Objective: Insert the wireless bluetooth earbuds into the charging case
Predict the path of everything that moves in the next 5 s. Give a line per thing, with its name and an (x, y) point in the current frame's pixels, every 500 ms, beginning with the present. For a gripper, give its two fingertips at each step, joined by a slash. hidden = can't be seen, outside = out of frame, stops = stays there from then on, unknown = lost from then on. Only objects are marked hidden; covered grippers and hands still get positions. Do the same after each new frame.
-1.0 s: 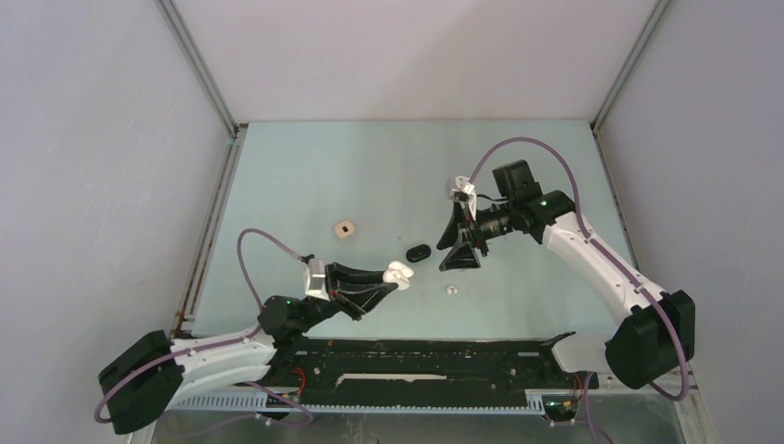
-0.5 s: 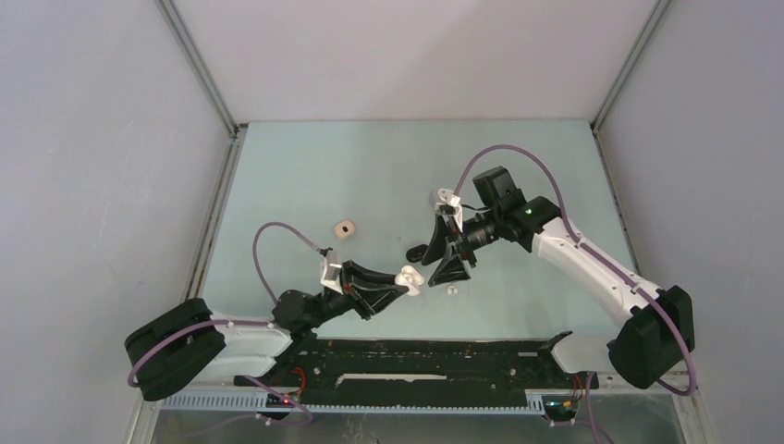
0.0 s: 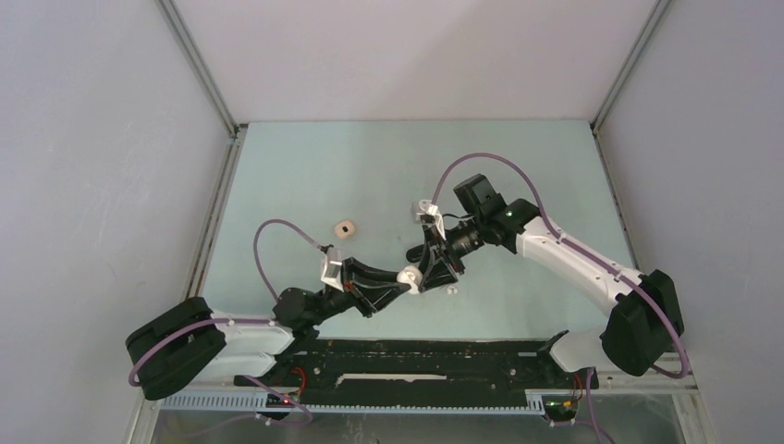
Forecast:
white charging case: (410, 278) (412, 282) (415, 291) (419, 299) (418, 297) (418, 297) (417, 293) (410, 282) stops
robot's left gripper: (408, 278)/(410, 283) (410, 281)/(411, 287) (408, 287)/(415, 305) (410, 290)/(417, 308) (419, 299)/(420, 304) (418, 308)/(418, 312) (411, 300)/(412, 305) (402, 287)/(404, 291) stops
robot's right gripper: (418, 288)/(415, 279) (421, 288)/(420, 281) (427, 299)/(425, 291) (433, 301)/(432, 294) (434, 301)/(433, 294) (435, 285)/(435, 275) (468, 241)/(476, 223) (458, 269)/(460, 260) (452, 281)/(453, 272) (451, 288)/(451, 279) (451, 292)/(451, 289)

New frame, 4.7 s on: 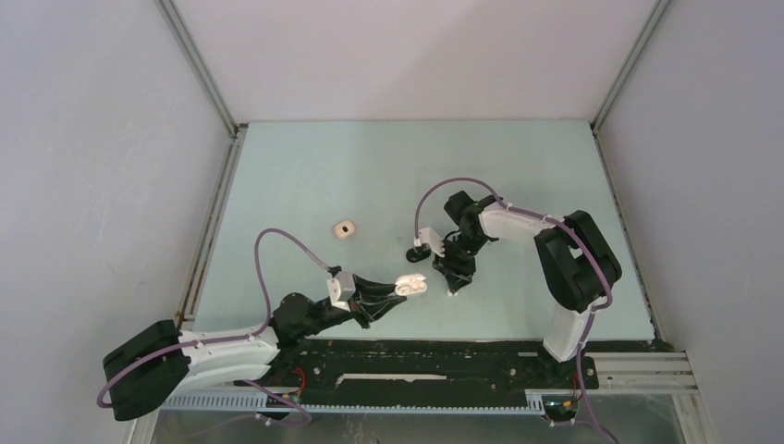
white charging case: (412, 285) (412, 286) (414, 289) (416, 290) (417, 290) (417, 290) (417, 290) (418, 292) (416, 287) (421, 276) (435, 274)
white earbud: (452, 292) (454, 286) (448, 282) (434, 285) (426, 289) (423, 289) (423, 289) (424, 292) hidden hidden hidden
robot's left gripper: (404, 290)/(405, 294) (404, 292)/(406, 296) (406, 295)/(407, 299) (410, 297)/(411, 301) (411, 293)/(412, 297) (411, 293)/(412, 297) (410, 292)/(411, 296) (411, 294)/(412, 298) (411, 295)/(412, 298) (409, 282)/(411, 285) (444, 278)/(446, 278)
robot's right gripper: (451, 291)/(451, 282) (452, 291)/(452, 291) (450, 275)/(450, 275) (435, 289)/(435, 289) (425, 291)/(425, 291) (425, 286)/(425, 286) (424, 290)/(424, 287) (438, 292)/(435, 265) (426, 318)/(417, 281) (468, 263)/(483, 227) (479, 243)/(501, 221)

